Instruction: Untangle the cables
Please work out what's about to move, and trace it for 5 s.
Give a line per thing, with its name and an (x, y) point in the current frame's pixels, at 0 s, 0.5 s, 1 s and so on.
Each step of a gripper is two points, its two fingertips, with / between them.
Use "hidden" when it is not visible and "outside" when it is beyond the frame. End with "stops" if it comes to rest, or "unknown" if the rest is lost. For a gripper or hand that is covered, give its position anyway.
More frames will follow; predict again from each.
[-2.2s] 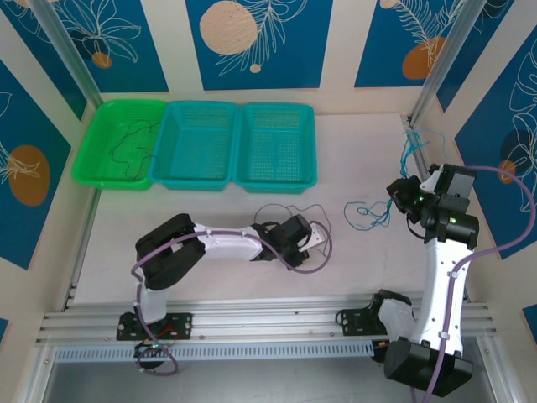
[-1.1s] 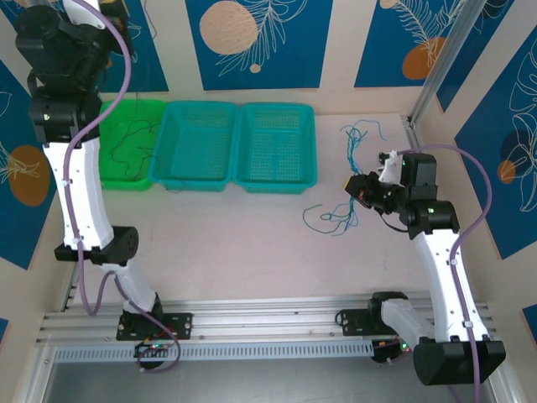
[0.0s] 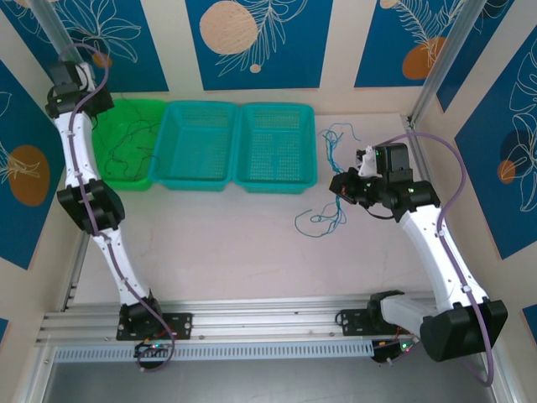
green cable: (334, 176) (331, 178) (329, 180) (315, 189) (306, 202) (310, 213) (309, 222) (302, 223) (300, 213) (283, 209) (255, 209)
green cable: (321, 219) (319, 220) (317, 222) (307, 230) (304, 237) (312, 243) (305, 254) (290, 255) (316, 230) (323, 215) (298, 214)
light blue cable: (334, 182) (331, 184) (329, 186) (316, 196) (310, 210) (319, 226) (315, 232) (306, 230) (325, 219) (331, 218) (311, 219)
light blue cable: (336, 151) (334, 152) (331, 152) (312, 164) (300, 183) (301, 200) (305, 208) (310, 209) (340, 209) (352, 218) (351, 223)
short darker blue cable: (326, 218) (325, 221) (323, 223) (314, 231) (312, 238) (319, 244) (313, 250) (300, 248) (317, 230) (316, 221) (291, 219)
robot's left gripper: (106, 99)/(106, 99) (106, 120)/(132, 109) (186, 94)/(209, 97) (256, 166)/(271, 168) (284, 169)/(285, 169) (287, 187)/(287, 187) (292, 194)/(292, 194) (291, 194)/(291, 194) (269, 201)/(269, 201) (244, 198)/(244, 198) (196, 193)/(196, 193)
robot's right gripper: (336, 185)/(337, 186) (339, 186)/(341, 187) (330, 189)/(332, 190) (314, 198)/(316, 199) (306, 204)/(308, 205) (316, 219)/(326, 223) (303, 203)/(314, 206) (305, 202)/(306, 202) (363, 210)/(364, 210) (389, 217)/(389, 217) (412, 227)/(412, 227)

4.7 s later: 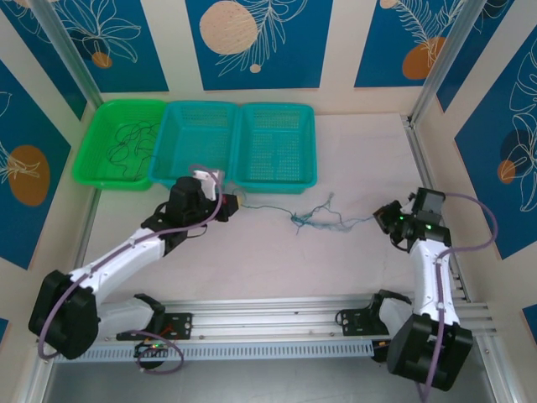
green cable: (269, 208) (245, 210) (233, 210) (239, 209) (241, 210) (233, 213) (215, 211) (195, 177) (184, 144) stops
green cable: (312, 214) (289, 214) (275, 217) (275, 226) (275, 231) (288, 234) (327, 238) (339, 238) (334, 236) stops
light blue cable: (323, 220) (303, 218) (288, 220) (282, 225) (280, 228) (293, 234) (331, 242) (344, 243) (338, 243) stops
light blue cable: (347, 222) (353, 224) (346, 227) (320, 235) (309, 238) (311, 242) (344, 247) (359, 255) (355, 259) stops
short darker blue cable: (304, 220) (283, 219) (269, 221) (268, 227) (268, 233) (283, 241) (324, 248) (335, 251) (330, 252) stops
robot's left gripper: (238, 198)/(238, 198) (194, 200)/(194, 200) (193, 201)/(193, 201) (211, 200)/(211, 200) (214, 201)/(214, 201) (198, 204)/(198, 204) (165, 208)/(165, 208) (176, 189)/(176, 189) (146, 134)/(146, 134) (159, 121)/(160, 119) (138, 146)/(160, 131)
robot's right gripper: (384, 218)/(384, 218) (408, 226)/(408, 226) (390, 220)/(390, 220) (336, 201)/(349, 210) (266, 223)/(281, 223) (282, 226)/(282, 226) (350, 229)/(350, 229) (342, 228)/(342, 229) (338, 225)/(339, 225) (342, 224)/(342, 224) (343, 226)/(343, 226)

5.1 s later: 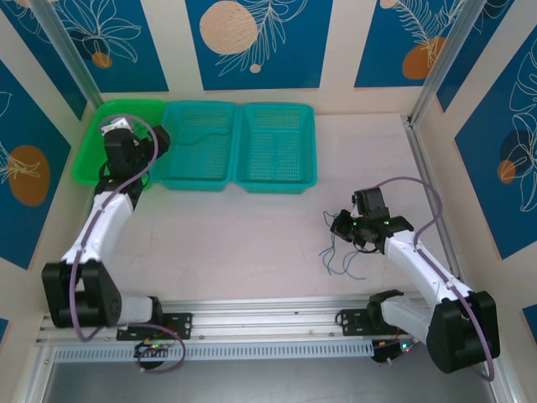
green cable: (334, 238) (271, 237) (269, 234) (269, 234) (273, 226) (270, 210) (252, 216) (224, 192) (201, 143) (200, 139) (204, 150)
light blue cable: (338, 244) (279, 243) (269, 246) (267, 246) (269, 242) (269, 233) stops
light blue cable: (355, 260) (317, 259) (318, 259) (318, 259) (318, 259) (319, 258) stops
short darker blue cable: (331, 255) (278, 256) (265, 262) (264, 264) (268, 259) (271, 247) (268, 254) (271, 258) stops
robot's left gripper: (135, 144)/(158, 131) (195, 167)/(218, 170) (228, 211)/(249, 217) (229, 225)/(251, 228) (228, 220)/(252, 221) (231, 206)/(253, 205) (241, 214)/(252, 217) (230, 205)/(231, 205) (178, 135)/(179, 135) (179, 133)/(193, 128) (178, 134)/(193, 130)
robot's right gripper: (340, 227)/(341, 227) (270, 233)/(275, 232) (292, 211)/(303, 211) (305, 237)/(316, 239) (312, 224)/(313, 224) (306, 206)/(306, 207) (300, 200)/(300, 200) (305, 204)/(311, 208) (307, 203)/(318, 210) (318, 205)/(329, 213) (309, 213)/(322, 221)

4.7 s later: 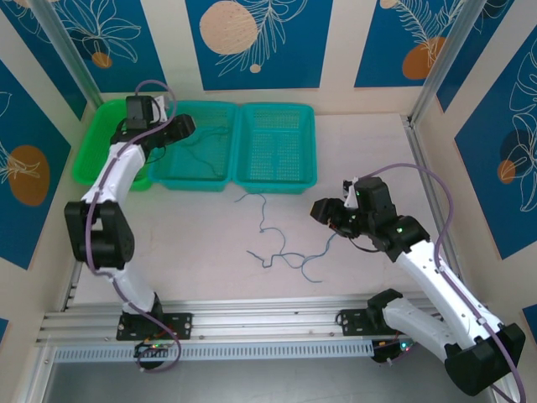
light blue cable: (270, 230) (270, 230) (270, 230) (273, 233) (275, 235) (270, 200) (265, 161) (270, 151) (315, 156) (354, 162) (375, 168)
light blue cable: (319, 255) (319, 255) (319, 255) (318, 255) (309, 246) (286, 228) (262, 211) (258, 207) (256, 207) (246, 191) (218, 196)
short darker blue cable: (273, 259) (273, 259) (273, 259) (272, 259) (267, 261) (260, 255) (255, 248) stops
robot's left gripper: (177, 130)/(192, 124) (200, 155)/(214, 157) (216, 221)/(228, 237) (211, 226)/(225, 254) (213, 223)/(226, 256) (214, 212)/(229, 243) (233, 184)/(249, 207) (261, 190)/(261, 190) (235, 197)/(235, 198) (213, 197)/(213, 197) (169, 200)/(169, 200)
robot's right gripper: (318, 208)/(330, 216) (298, 222)/(312, 227) (275, 228)/(289, 226) (284, 230)/(284, 230) (278, 202)/(279, 202) (289, 136)/(289, 136) (281, 117)/(282, 117) (281, 119)/(281, 119) (361, 129)/(362, 130) (406, 147)/(407, 148) (417, 161)/(417, 162)

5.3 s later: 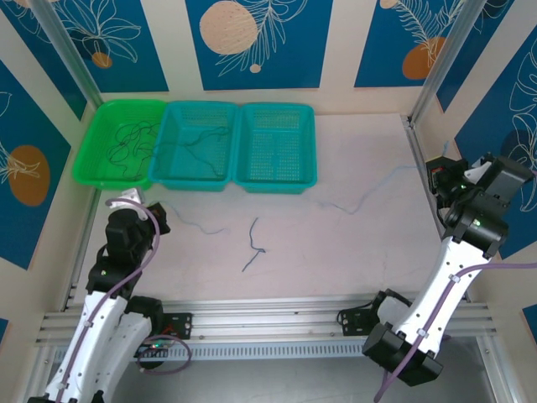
light blue cable: (384, 181) (367, 167) (355, 147) (339, 115) (307, 106) (281, 139) (270, 153) (271, 155) stops
light blue cable: (191, 221) (206, 221) (234, 229) (256, 235) (250, 229) (257, 230) (261, 217) (264, 196) (266, 175) (266, 168) (266, 169)
robot's left gripper: (155, 205)/(156, 205) (181, 200)/(181, 200) (226, 205)/(226, 205) (248, 214)/(248, 214) (249, 213)/(249, 213) (248, 211)/(248, 211) (263, 147)/(263, 148) (269, 95)/(273, 97) (263, 111)/(287, 125) (219, 168)/(243, 197) (211, 221)/(222, 258)
robot's right gripper: (436, 165)/(436, 166) (419, 155)/(419, 156) (389, 111)/(389, 111) (363, 60)/(363, 61) (315, 71)/(315, 71) (272, 134)/(282, 141) (311, 108)/(325, 118) (344, 162)/(357, 172) (335, 174)/(349, 183) (277, 220)/(294, 224) (261, 243)/(274, 250)

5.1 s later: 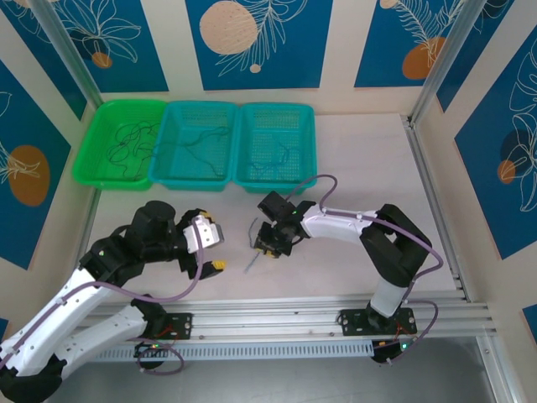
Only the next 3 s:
short darker blue cable: (254, 246) (260, 237) (266, 198) (272, 160) (274, 154) stops
robot's left gripper: (211, 224)/(222, 260) (218, 230)/(225, 268) (215, 210)/(231, 244) (205, 203)/(230, 227) (168, 209)/(200, 222) (154, 202)/(185, 207) (158, 193)/(187, 196)
robot's right gripper: (264, 245)/(270, 249) (275, 230)/(275, 230) (295, 163)/(296, 164) (284, 127)/(297, 135) (350, 175)/(374, 183) (365, 197)/(390, 205) (347, 189)/(374, 192)

